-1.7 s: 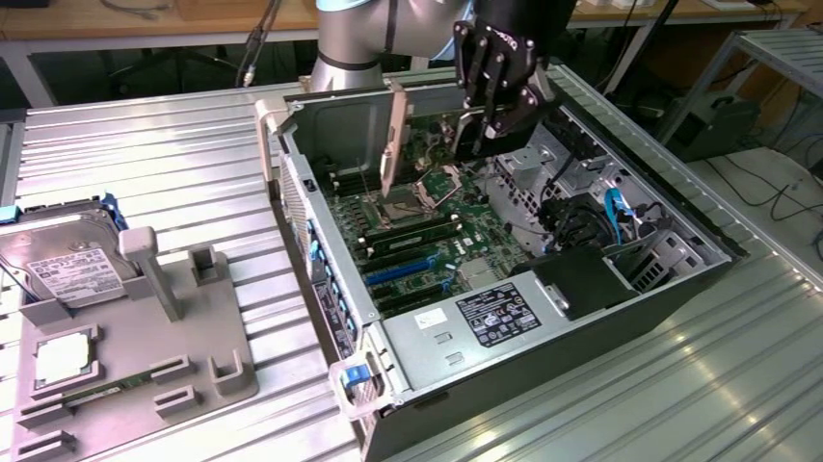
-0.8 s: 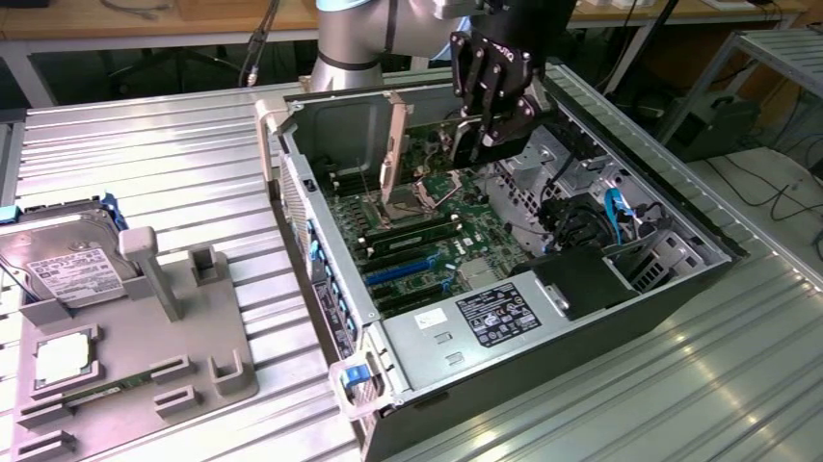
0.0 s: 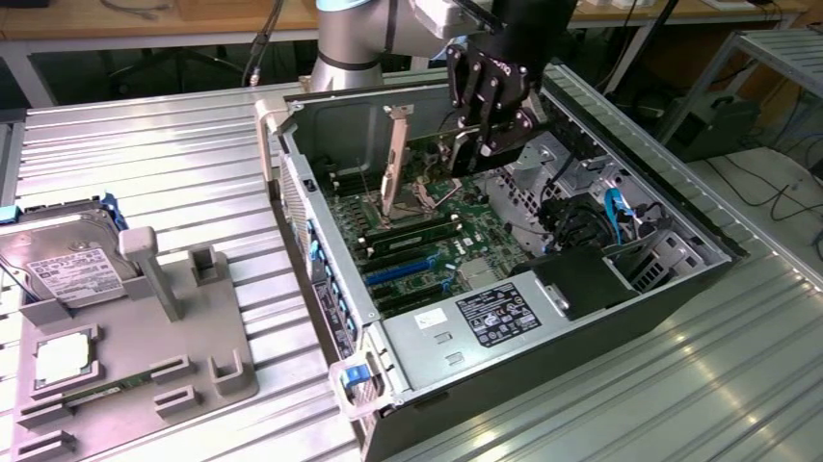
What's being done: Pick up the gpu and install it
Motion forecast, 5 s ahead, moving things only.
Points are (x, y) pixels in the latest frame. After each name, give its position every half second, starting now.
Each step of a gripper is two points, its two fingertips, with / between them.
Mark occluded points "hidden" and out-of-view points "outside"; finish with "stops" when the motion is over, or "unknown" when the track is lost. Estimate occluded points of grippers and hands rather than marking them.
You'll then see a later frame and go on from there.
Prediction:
graphics card with metal bracket: (454, 153) (450, 159) (447, 165) (446, 171) (444, 178) (441, 184) (439, 190) (436, 195) (432, 199) (428, 204) (426, 206)
gripper: (467, 153)/(477, 165) (464, 161)/(473, 173) (462, 167)/(471, 179) (460, 173)/(469, 185) (458, 179)/(467, 190) (457, 184)/(465, 195) (456, 188)/(464, 199) (454, 191)/(462, 203) (449, 197)/(457, 209) (444, 203)/(452, 214) (442, 204)/(449, 216)

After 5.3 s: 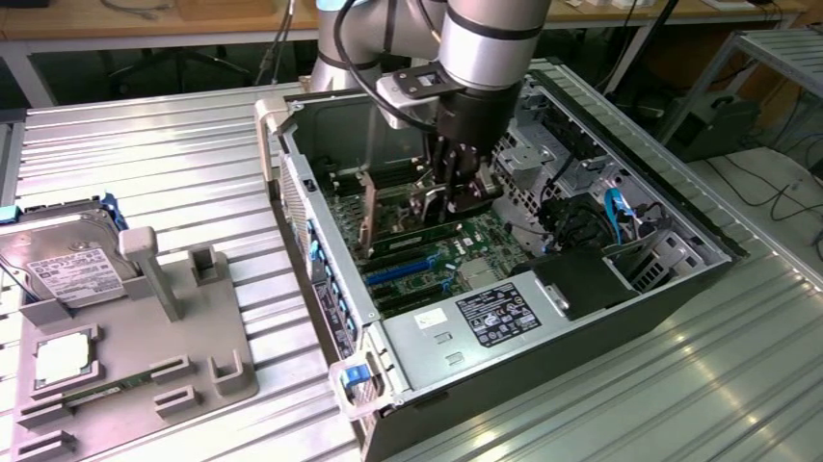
graphics card with metal bracket: (424, 208) (419, 213) (416, 217) (414, 222) (411, 227) (411, 230) (410, 233) (409, 235) (408, 238) stops
gripper: (441, 206)/(448, 217) (434, 208)/(441, 220) (432, 213)/(438, 224) (430, 218)/(436, 229) (426, 224)/(432, 235) (423, 227)/(430, 238) (422, 230)/(428, 241) (422, 233)/(428, 245) (421, 237)/(427, 248) stops

